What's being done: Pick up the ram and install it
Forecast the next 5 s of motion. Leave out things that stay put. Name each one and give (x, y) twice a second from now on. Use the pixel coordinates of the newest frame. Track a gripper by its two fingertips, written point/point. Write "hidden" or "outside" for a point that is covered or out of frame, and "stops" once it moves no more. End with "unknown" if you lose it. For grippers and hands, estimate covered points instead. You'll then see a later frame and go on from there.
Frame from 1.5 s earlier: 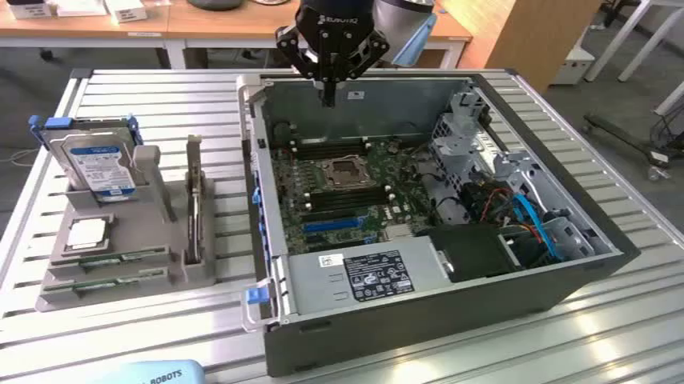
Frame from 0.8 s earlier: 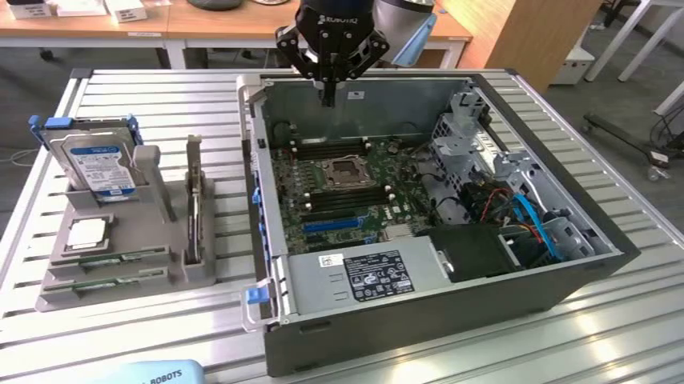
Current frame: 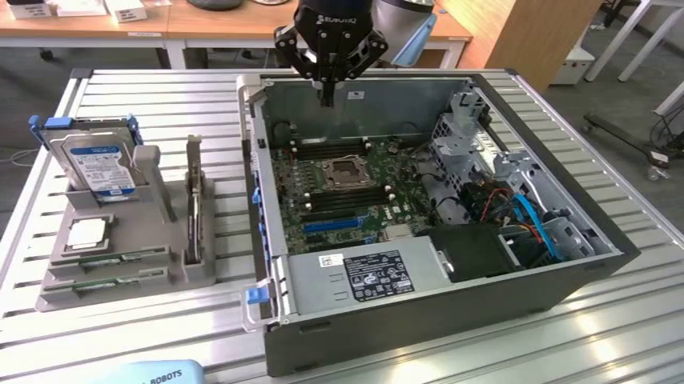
gripper: (325, 102)/(325, 102) (321, 102)/(321, 102) (317, 103)/(317, 103) (312, 104)/(312, 104) (308, 105)/(308, 105) (304, 105)/(304, 105) (300, 106)/(300, 106) (295, 107)/(295, 107) (290, 108)/(290, 108) (284, 108)/(284, 108) (279, 109)/(278, 109)

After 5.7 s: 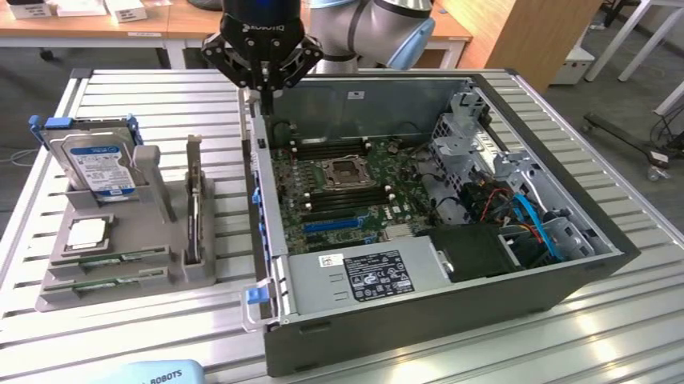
gripper: (268, 111)/(267, 111) (260, 111)/(260, 111) (252, 112)/(252, 112) (244, 113)/(244, 113) (236, 114)/(235, 114) (227, 115)/(227, 115) (219, 115)/(218, 115) (210, 116)/(210, 116) (202, 117)/(202, 117) (194, 118)/(193, 118) (184, 119)/(184, 119)

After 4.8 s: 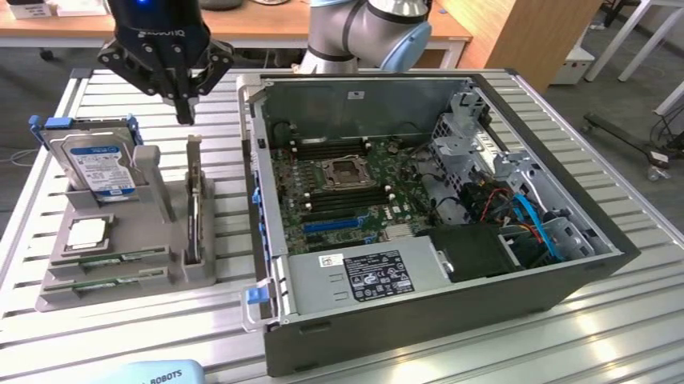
gripper: (188, 119)/(188, 119) (179, 119)/(179, 119) (170, 120)/(170, 120) (161, 121)/(161, 121) (153, 122)/(152, 122) (144, 123)/(144, 123) (135, 124)/(135, 124) (126, 125)/(126, 125) (117, 125)/(117, 125) (108, 126)/(108, 126) (101, 127)/(100, 127)

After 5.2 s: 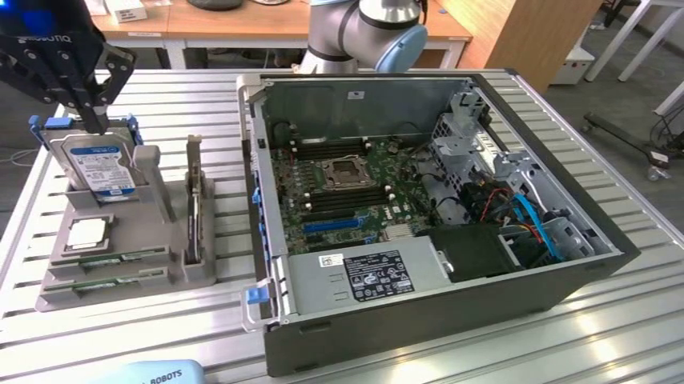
gripper: (100, 127)/(100, 127) (100, 127)/(100, 127) (99, 131)/(99, 131) (98, 135)/(98, 135) (97, 139)/(97, 139) (95, 144)/(95, 144) (94, 149)/(94, 149) (93, 154)/(92, 154) (91, 159)/(91, 159) stops

